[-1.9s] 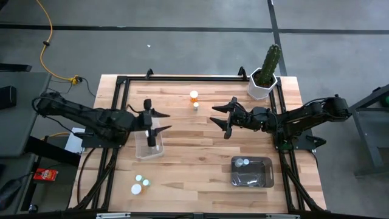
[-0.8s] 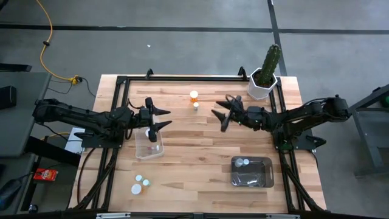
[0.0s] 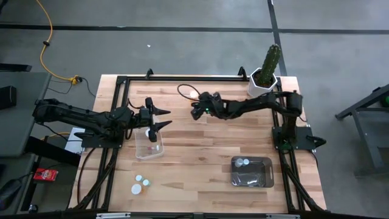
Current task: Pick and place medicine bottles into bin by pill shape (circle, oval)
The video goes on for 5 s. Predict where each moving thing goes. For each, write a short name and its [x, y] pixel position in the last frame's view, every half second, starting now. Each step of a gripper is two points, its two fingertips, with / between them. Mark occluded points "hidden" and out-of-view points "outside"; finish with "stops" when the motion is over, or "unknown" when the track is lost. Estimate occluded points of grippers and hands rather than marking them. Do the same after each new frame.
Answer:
small white-capped vial: hidden hidden hidden hidden hidden hidden [208, 120] [206, 121] [201, 122] [192, 126] [186, 128]
robot's left gripper: [171, 113]/[172, 121] [171, 113]/[172, 121] [171, 113]/[172, 121] [171, 113]/[172, 121] [171, 113]/[172, 121] [171, 114]/[172, 122] [167, 112]/[168, 120] [168, 114]/[169, 122] [172, 118]/[172, 126] [183, 123]/[184, 132] [187, 124]/[188, 134]
robot's right gripper: [194, 105]/[200, 100] [193, 106]/[199, 101] [193, 107]/[200, 102] [195, 106]/[201, 102] [197, 104]/[200, 102] [203, 105]/[205, 103] [210, 112]/[212, 109] [207, 122]/[208, 119] [202, 124]/[203, 120] [189, 127]/[190, 123] [187, 132]/[187, 127]

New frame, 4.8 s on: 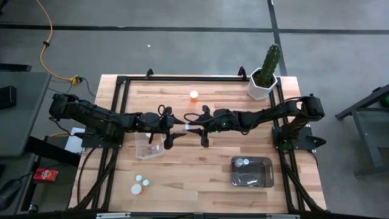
small white-capped vial: [187, 128] [186, 128] [185, 129] [185, 128] [185, 127] [170, 129] [151, 132] hidden hidden hidden hidden
robot's left gripper: [186, 124]/[186, 134] [187, 125]/[187, 134] [187, 127]/[187, 132] [187, 128]/[187, 132] [187, 127]/[187, 131] [172, 120]/[172, 124] [150, 133]/[150, 137] [148, 142]/[149, 146] [148, 138]/[149, 141] [148, 136]/[149, 142] [157, 128]/[158, 135]
robot's right gripper: [187, 129]/[188, 125] [186, 131]/[186, 127] [186, 131]/[186, 127] [186, 131]/[186, 126] [188, 128]/[188, 121] [200, 117]/[203, 109] [202, 113]/[205, 106] stops

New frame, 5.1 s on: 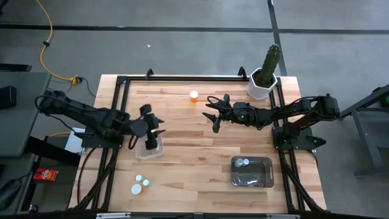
orange pill bottle with white cap: [194, 96] [194, 96] [194, 96] [194, 96] [194, 96] [194, 96] [194, 96] [194, 96] [195, 99] [198, 113] [191, 122]
robot's left gripper: [164, 122]/[165, 130] [176, 113]/[177, 120] [175, 114]/[176, 120] [175, 113]/[176, 120] [175, 113]/[176, 120] [175, 113]/[176, 120] [175, 114]/[176, 120] [175, 114]/[176, 121] [175, 114]/[176, 121] [172, 114]/[173, 121] [173, 117]/[174, 125]
robot's right gripper: [202, 113]/[205, 106] [202, 113]/[205, 106] [202, 113]/[205, 105] [203, 108]/[207, 102] [193, 99]/[199, 93] [189, 94]/[198, 88] [189, 98]/[198, 92] [190, 97]/[197, 93] [190, 96]/[195, 93] [200, 114]/[204, 109] [193, 123]/[196, 116]

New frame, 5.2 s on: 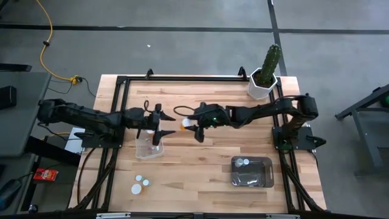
orange pill bottle with white cap: [185, 124] [181, 128] [181, 128] [181, 128] [179, 128] [178, 128] [180, 133] [181, 137] [186, 143] [191, 148] [191, 150]
robot's left gripper: [176, 120]/[175, 131] [179, 122]/[178, 133] [183, 123]/[182, 134] [183, 125]/[182, 136] [183, 122]/[183, 135] [184, 122]/[183, 135] [184, 123]/[183, 133] [183, 122]/[183, 131] stops
robot's right gripper: [185, 127]/[187, 120] [180, 132]/[181, 124] [180, 132]/[181, 125] [180, 133]/[181, 125] [179, 132]/[179, 124] [177, 132]/[178, 124] [177, 131]/[178, 123] [177, 129]/[179, 118] [178, 128]/[180, 117] [178, 133]/[179, 121] [190, 155]/[192, 142]

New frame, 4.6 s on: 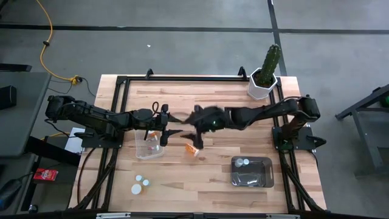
orange pill bottle with white cap: [191, 149] [191, 150] [191, 151] hidden hidden hidden [191, 135] [190, 137] [189, 135] [186, 131] [155, 127]
robot's left gripper: [182, 122]/[182, 130] [182, 121]/[182, 129] [182, 121]/[182, 129] [182, 121]/[182, 129] [181, 122]/[182, 130] [183, 126]/[182, 136] [189, 126]/[188, 140] [193, 131]/[191, 144] [193, 134]/[192, 141] [188, 128]/[188, 135] [157, 124]/[158, 130]
robot's right gripper: [181, 137]/[182, 125] [191, 156]/[194, 143] [193, 157]/[197, 146] [194, 156]/[197, 147] [203, 143]/[205, 137] [195, 140]/[197, 134] [193, 141]/[194, 134] [193, 142]/[194, 135] [193, 143]/[194, 135] [197, 136]/[199, 124] [207, 127]/[211, 117]

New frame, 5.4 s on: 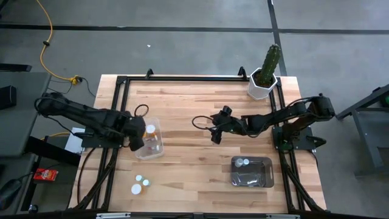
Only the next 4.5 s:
robot's left gripper: [137, 130]/[139, 136] [142, 131]/[144, 137] [142, 129]/[143, 135] [144, 128]/[145, 138] [172, 119]/[173, 130] [176, 118]/[177, 129] [177, 122]/[176, 133] [175, 141]/[173, 152] [167, 166]/[166, 178] [152, 175]/[151, 187]
robot's right gripper: [206, 127]/[210, 117] [205, 127]/[210, 117] [205, 127]/[210, 117] [205, 128]/[209, 118] [203, 134]/[206, 123] [197, 129]/[199, 117] [197, 126]/[199, 115] [198, 143]/[200, 132] [201, 155]/[202, 143] [202, 155]/[203, 143]

